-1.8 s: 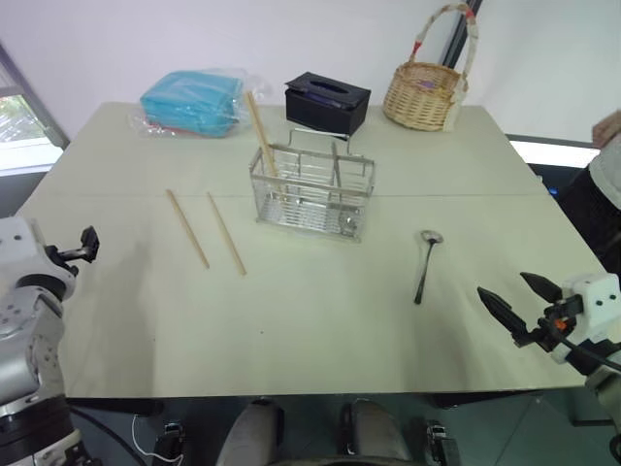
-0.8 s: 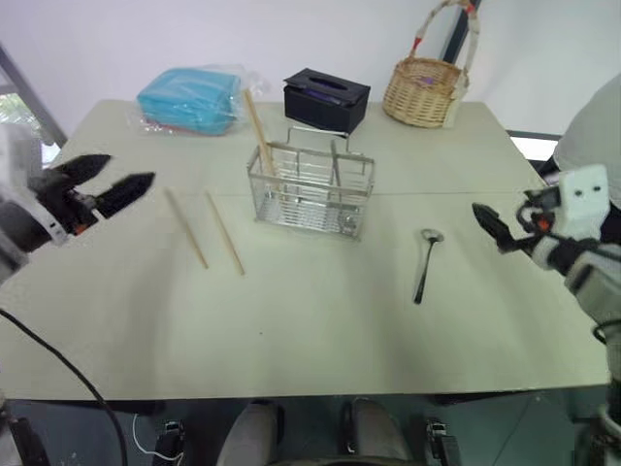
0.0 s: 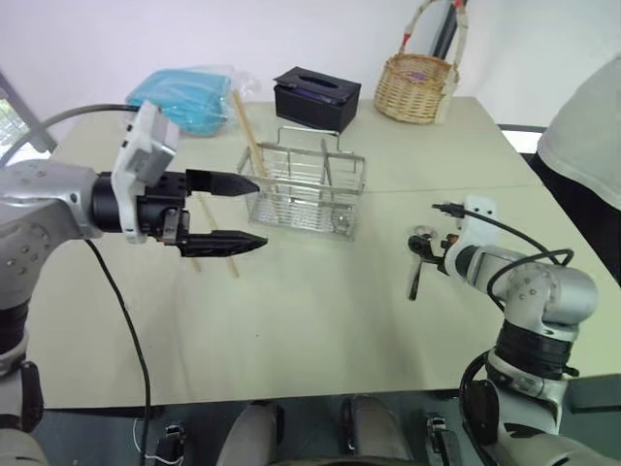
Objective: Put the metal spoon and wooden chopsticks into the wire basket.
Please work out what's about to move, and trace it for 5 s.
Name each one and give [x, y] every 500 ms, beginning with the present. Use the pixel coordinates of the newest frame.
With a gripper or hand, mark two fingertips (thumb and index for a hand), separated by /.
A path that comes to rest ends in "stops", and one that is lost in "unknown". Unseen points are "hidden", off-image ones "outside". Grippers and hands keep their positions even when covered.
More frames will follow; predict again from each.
metal spoon: [426, 264] [422, 260] [417, 256] [380, 131] [346, 106] [337, 176] [338, 185] [340, 194] stops
left gripper: [268, 241]/[260, 188] [272, 233]/[263, 181] [276, 226]/[267, 174] [271, 189]/[254, 143] [262, 166]/[239, 121] [247, 160]/[219, 117] [209, 170]/[172, 144] [171, 180]/[124, 172] [174, 192]/[129, 192] [191, 204]/[156, 205] [189, 209]/[172, 210]
right gripper: [410, 242]/[454, 239] [412, 242]/[440, 241] [413, 243]/[425, 243] [374, 104]/[387, 105] [339, 63]/[353, 63] [324, 102]/[350, 98] [336, 171]/[356, 148] [348, 240]/[361, 198] [348, 269]/[361, 220] [345, 263]/[363, 219] [347, 257]/[367, 215]

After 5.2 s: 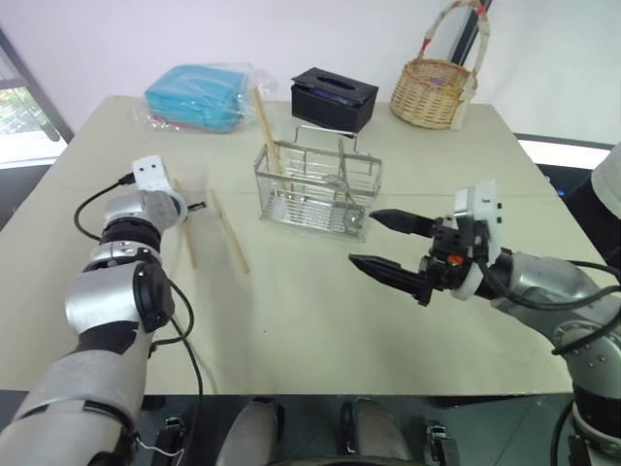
wooden chopstick: [185, 224] [167, 124] [247, 85] [284, 93] [289, 132] stops
wooden chopstick: [226, 234] [226, 234] [226, 234] [226, 234] [226, 234] [226, 234] [226, 234] [226, 234] [202, 176] [210, 77] [275, 89]
left gripper: [185, 209]/[178, 210] [161, 102]/[154, 104] [250, 49]/[242, 50] [288, 37]/[271, 39] [289, 40]/[244, 45] [195, 100]/[146, 93] [227, 185]/[182, 184] [231, 207]/[202, 207] [198, 155]/[184, 156] [199, 40]/[191, 42] [275, 22]/[260, 22]
right gripper: [348, 256]/[369, 215] [356, 253]/[380, 212] [362, 251]/[389, 214] [365, 246]/[394, 211] [364, 239]/[395, 204] [362, 256]/[388, 216] [358, 266]/[380, 223] [355, 264]/[381, 223] [359, 259]/[387, 218] [363, 254]/[390, 214] [368, 251]/[397, 214]
person's hand: outside outside outside outside outside [616, 178]/[619, 185] [594, 176]/[600, 184] [594, 183]/[600, 192] stops

